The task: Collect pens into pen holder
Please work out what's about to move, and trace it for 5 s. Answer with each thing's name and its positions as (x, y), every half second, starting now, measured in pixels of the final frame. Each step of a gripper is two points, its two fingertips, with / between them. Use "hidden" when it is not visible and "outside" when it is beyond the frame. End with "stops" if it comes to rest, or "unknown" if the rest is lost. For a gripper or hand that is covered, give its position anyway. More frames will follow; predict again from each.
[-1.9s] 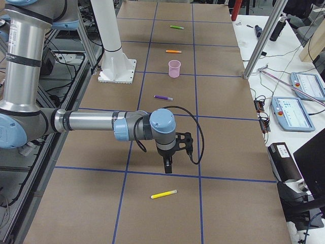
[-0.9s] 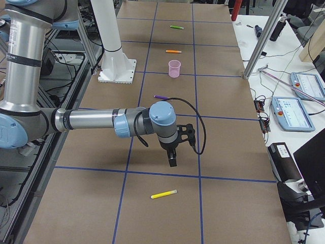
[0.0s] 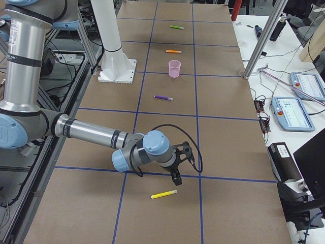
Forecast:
yellow pen: (164, 194) (164, 194) (164, 194) (164, 194) (164, 194) (164, 195) (164, 194) (168, 189) (181, 170) (195, 123) (194, 88)
robot's right gripper: (174, 164)/(179, 182) (170, 176)/(175, 193) (171, 181)/(174, 197) (169, 185)/(171, 197) (169, 186)/(171, 197) (169, 190)/(170, 196) (169, 193)/(169, 197) (172, 190)/(173, 193) (185, 170)/(186, 173) (202, 120)/(203, 123) (199, 82)/(201, 84)

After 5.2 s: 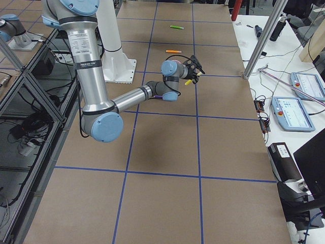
yellow pen: (193, 79) (184, 66) (176, 54) (176, 58) (176, 62) (175, 66) hidden hidden hidden hidden (175, 67)
robot's left gripper: outside outside outside outside outside outside outside (179, 5)/(177, 8) (181, 13)/(179, 17) (184, 17)/(182, 22) (183, 25)/(180, 29)
robot's right gripper: (197, 74)/(198, 76) (188, 54)/(189, 56) (178, 52)/(179, 54) (178, 55)/(179, 56) (179, 52)/(182, 58) (186, 55)/(189, 64) (194, 62)/(197, 71) (193, 81)/(197, 91) (192, 100)/(194, 113) (187, 107)/(190, 120) (186, 108)/(189, 121)

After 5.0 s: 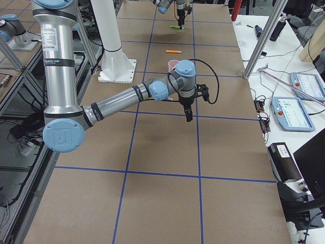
green pen: (177, 27) (177, 27) (177, 27) (177, 27) (181, 28) (184, 30) (178, 46) (178, 51) hidden hidden hidden
robot's left gripper: (183, 25)/(180, 29) (181, 29)/(179, 31) (180, 30)/(179, 30) (181, 29)/(180, 30) (188, 27)/(187, 28) (187, 32)/(186, 32) (180, 46)/(178, 46) (182, 49)/(180, 50) (183, 54)/(181, 54) (181, 58)/(179, 58) (184, 57)/(175, 58)

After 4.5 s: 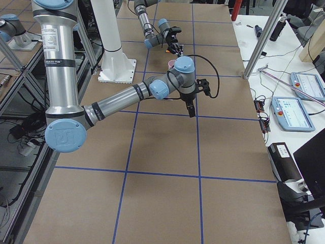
robot's left gripper: (181, 58)/(179, 58) (184, 57)/(176, 58) (184, 55)/(174, 58) (183, 43)/(175, 46) (183, 28)/(176, 32) (181, 22)/(175, 26) stops
robot's right gripper: (188, 104)/(192, 116) (188, 103)/(192, 116) (188, 101)/(192, 113) (187, 97)/(190, 110) (181, 88)/(180, 100) (172, 89)/(169, 99) (170, 91)/(168, 99) (169, 95)/(167, 101) (167, 96)/(165, 101) stops

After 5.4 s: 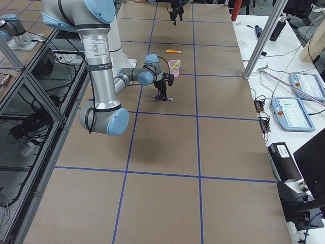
purple pen: (163, 98) (166, 94) (173, 87) (177, 77) (180, 68) (182, 60) (180, 63) (177, 65) (175, 67) stops
robot's left gripper: (181, 21)/(175, 26) (181, 22)/(175, 26) (181, 22)/(175, 27) (181, 23)/(175, 27) (180, 23)/(175, 28) (180, 23)/(175, 28) (180, 23)/(176, 28) (181, 24)/(176, 28) (181, 24)/(176, 28) (180, 24)/(176, 29) (179, 28)/(175, 33)
robot's right gripper: (165, 98)/(165, 101) (166, 97)/(165, 98) (175, 87)/(175, 88) (181, 75)/(181, 77) (183, 65)/(182, 66) (184, 59)/(184, 61) (184, 59)/(184, 61) (183, 59)/(183, 61) (181, 52)/(181, 60) (183, 48)/(183, 57) (191, 51)/(190, 61)

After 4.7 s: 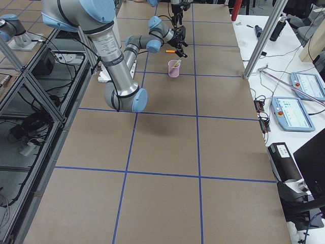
robot's left gripper: (180, 26)/(175, 30) (177, 32)/(174, 37) (178, 41)/(176, 47) (180, 48)/(179, 54) (180, 50)/(179, 54) (180, 50)/(179, 54) stops
robot's right gripper: (187, 47)/(186, 57) (192, 57)/(192, 66) (192, 69)/(193, 79) (191, 72)/(193, 83) stops

